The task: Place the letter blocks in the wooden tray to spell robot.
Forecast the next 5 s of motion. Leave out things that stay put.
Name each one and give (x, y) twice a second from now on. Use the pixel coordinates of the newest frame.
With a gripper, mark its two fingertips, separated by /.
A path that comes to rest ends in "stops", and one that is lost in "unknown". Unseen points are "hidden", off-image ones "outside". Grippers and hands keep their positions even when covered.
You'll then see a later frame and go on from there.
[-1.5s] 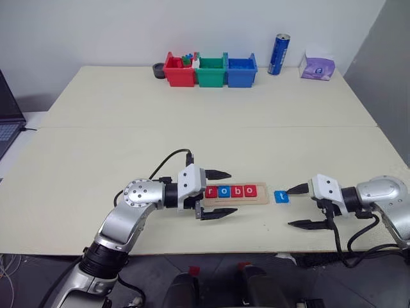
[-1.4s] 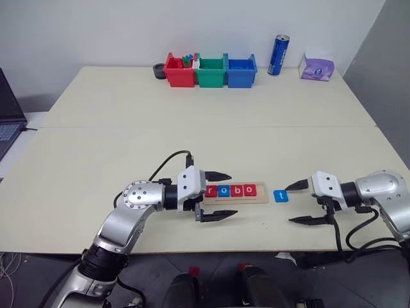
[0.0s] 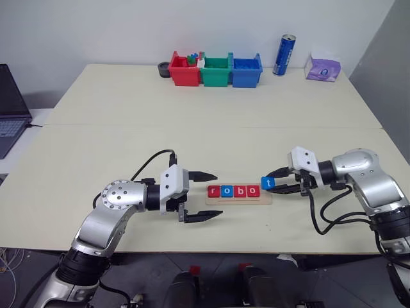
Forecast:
blue letter t block: (268, 183) (267, 188) (267, 189) (267, 191) (269, 196) (269, 196) (269, 196) (270, 193) (270, 190) stops
red letter r block: (214, 191) (214, 191) (214, 191) (215, 189) (218, 182) (218, 182) (218, 183) (218, 184) stops
right gripper: (265, 176)/(266, 190) (265, 181)/(264, 195) (264, 182)/(265, 196) (264, 178)/(266, 196) (270, 170)/(271, 195) (264, 182)/(264, 210) (258, 183)/(259, 213) (263, 170)/(260, 195) (268, 157)/(262, 178) (268, 170)/(268, 175) (266, 176)/(267, 177)

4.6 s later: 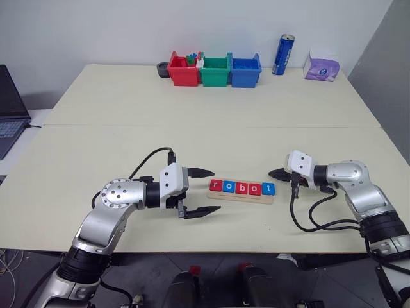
left gripper: (215, 174)/(221, 207) (216, 175)/(222, 207) (217, 173)/(222, 207) (217, 173)/(222, 206) (217, 173)/(223, 205) (217, 173)/(223, 205) (218, 174)/(223, 206) (217, 175)/(223, 208) (216, 176)/(222, 208) (210, 175)/(217, 207) (186, 174)/(198, 201)
right gripper: (268, 173)/(269, 175) (266, 176)/(266, 178) (265, 180)/(266, 181) (266, 181)/(267, 182) (274, 178)/(275, 179) (278, 180)/(278, 181) (274, 186)/(275, 187) (271, 190)/(272, 191) (269, 191)/(269, 192) (269, 189)/(268, 193) (274, 180)/(271, 197)

